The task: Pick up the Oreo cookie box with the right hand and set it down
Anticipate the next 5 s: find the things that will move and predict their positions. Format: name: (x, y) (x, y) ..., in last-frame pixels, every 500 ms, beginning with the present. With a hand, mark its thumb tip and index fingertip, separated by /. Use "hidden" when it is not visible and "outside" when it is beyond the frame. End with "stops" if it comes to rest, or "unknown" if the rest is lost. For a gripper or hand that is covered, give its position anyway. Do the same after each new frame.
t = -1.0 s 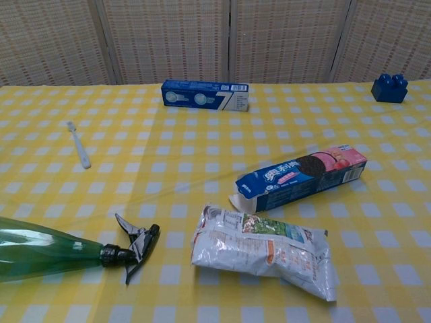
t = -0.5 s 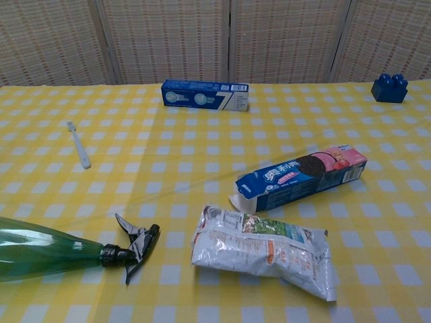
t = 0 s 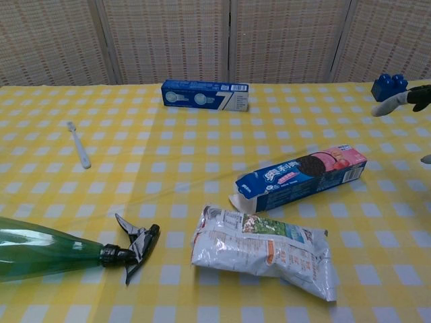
blue and pink Oreo box: (300, 179) (300, 179) (300, 179) (298, 176) (315, 150) (339, 110) (348, 89) (344, 59) (319, 28) (305, 78) (301, 137)
small blue cookie packet: hidden hidden hidden hidden hidden hidden hidden (307, 139) (271, 164) stops
right robot hand: (422, 160)/(373, 114) (352, 172)/(310, 137) (347, 177)/(308, 145) (343, 176)/(321, 151) (360, 144)/(333, 120) (377, 88)/(343, 68) (374, 55)/(338, 47) (376, 28)/(339, 16) outside (354, 71)/(328, 41) (359, 135)/(334, 98)

